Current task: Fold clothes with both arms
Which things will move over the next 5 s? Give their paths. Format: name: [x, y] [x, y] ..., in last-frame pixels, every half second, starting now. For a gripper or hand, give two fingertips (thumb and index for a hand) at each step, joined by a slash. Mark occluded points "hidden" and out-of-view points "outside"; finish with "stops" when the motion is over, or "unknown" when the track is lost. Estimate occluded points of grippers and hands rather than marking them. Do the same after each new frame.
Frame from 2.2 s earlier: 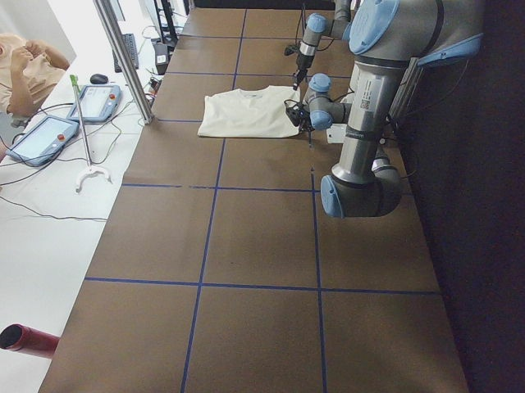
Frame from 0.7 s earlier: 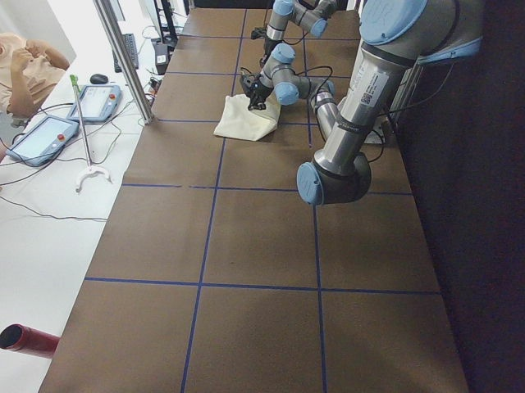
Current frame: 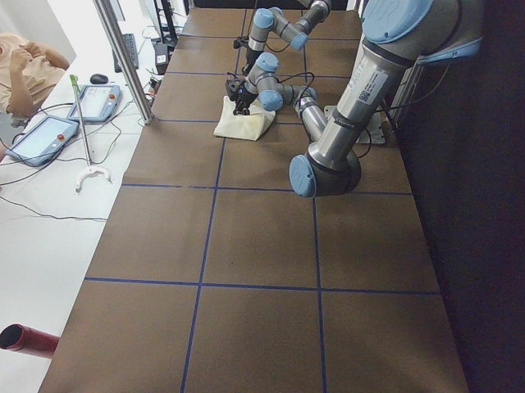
human hand on the left: [21, 50]/[25, 44] [21, 50]/[25, 44] [20, 50]/[23, 44] [19, 49]/[22, 44] [19, 49]/[21, 44] [18, 49]/[20, 44] [18, 49]/[19, 44] [16, 49]/[17, 44] [15, 49]/[15, 43] stops
robot's left gripper: [235, 115]/[235, 114] [224, 118]/[224, 118] [223, 125]/[223, 117] [233, 131]/[233, 131] [246, 125]/[246, 125] [262, 125]/[262, 125] [272, 132]/[272, 132] [269, 118]/[269, 118] [264, 110]/[264, 110] [266, 121]/[266, 121] [266, 130]/[266, 130]
robot's right gripper: [246, 83]/[246, 83] [239, 89]/[239, 89] [237, 91]/[237, 91] stops

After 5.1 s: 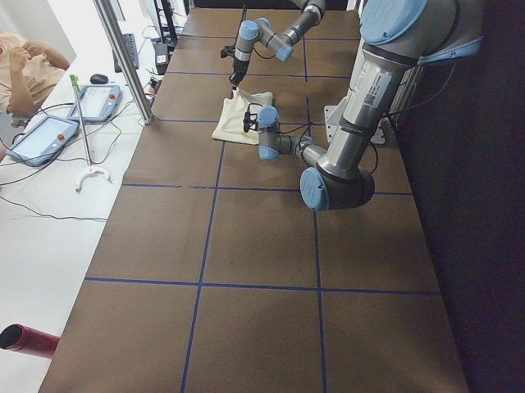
robot's left gripper: [266, 130]/[266, 130] [265, 127]/[265, 127] [250, 125]/[250, 125] [234, 128]/[234, 122] [228, 132]/[228, 124] [227, 132]/[227, 125] [229, 131]/[228, 126] [228, 126]/[228, 125] [220, 122]/[220, 122] [219, 127]/[219, 126] [218, 135]/[217, 131]
robot's right gripper: [234, 90]/[235, 89] [234, 90]/[234, 89] [233, 91]/[234, 90] [232, 91]/[234, 89] [227, 90]/[236, 83] [225, 86]/[235, 80] stops

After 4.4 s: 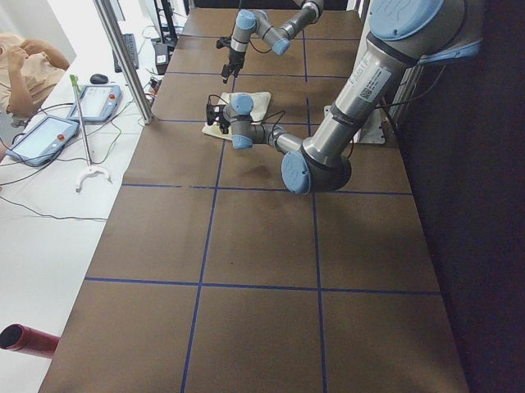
human hand on the left: [8, 50]/[4, 44] [8, 49]/[4, 44] [8, 49]/[3, 43] outside outside outside outside [16, 53]/[21, 48] outside outside outside
robot's left gripper: [219, 125]/[219, 124] [218, 131]/[218, 130] [217, 130]/[216, 125] [235, 125]/[235, 125] [243, 135]/[243, 135] [242, 143]/[242, 143] [234, 130]/[234, 130] [224, 155]/[224, 155] [195, 207]/[196, 205] [210, 254]/[221, 231] [230, 260]/[239, 233]
robot's right gripper: [225, 84]/[234, 78] [225, 84]/[234, 78] [226, 80]/[236, 75] [229, 78]/[238, 72] [229, 78]/[239, 73] [229, 79]/[239, 74] [229, 78]/[238, 73] [224, 57]/[232, 51] [229, 21]/[232, 14] [248, 11]/[248, 4] [252, 11]/[252, 4]

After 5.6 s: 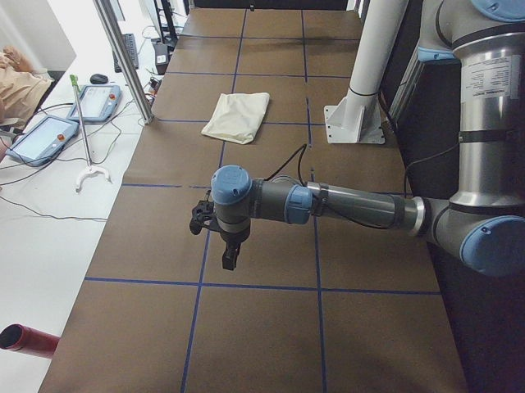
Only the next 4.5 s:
human hand on the left: outside outside outside outside [55, 86]/[58, 91] [60, 79]/[65, 86] [66, 73]/[72, 83] [68, 73]/[73, 82] stops
robot's left gripper: [233, 269]/[241, 241] [234, 282]/[240, 252] [232, 282]/[239, 253] [234, 286]/[240, 256] [233, 285]/[239, 255] stops

